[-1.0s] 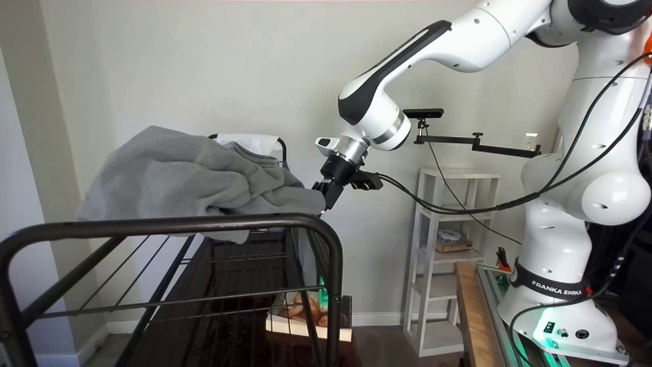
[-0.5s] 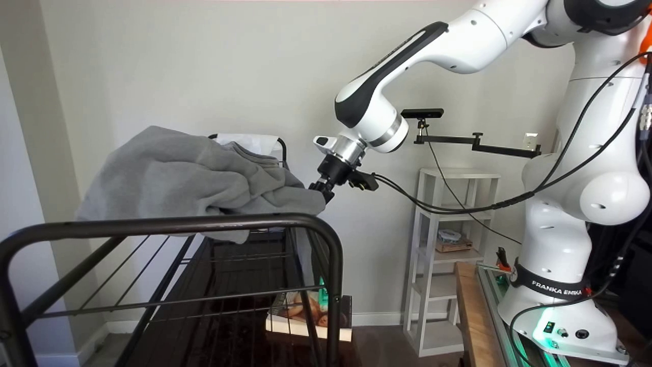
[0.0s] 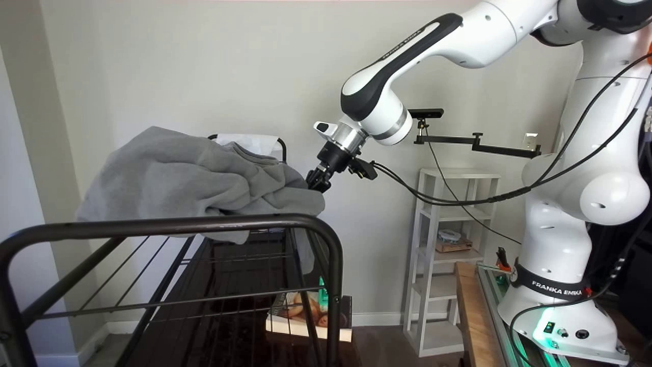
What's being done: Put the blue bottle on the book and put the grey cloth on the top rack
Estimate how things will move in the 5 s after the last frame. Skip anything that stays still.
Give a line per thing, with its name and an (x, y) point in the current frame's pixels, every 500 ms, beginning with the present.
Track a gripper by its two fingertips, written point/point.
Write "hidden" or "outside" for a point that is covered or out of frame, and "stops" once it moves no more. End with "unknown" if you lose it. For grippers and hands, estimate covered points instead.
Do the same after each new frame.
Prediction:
gripper: (300, 206)/(300, 206) (299, 186)/(300, 187) (292, 157)/(292, 158) (294, 149)/(294, 149) (293, 139)/(293, 139) (288, 126)/(289, 126) (261, 119)/(261, 120) (234, 134)/(234, 134) (228, 147)/(232, 152) (232, 120)/(239, 126) (264, 121)/(263, 123)

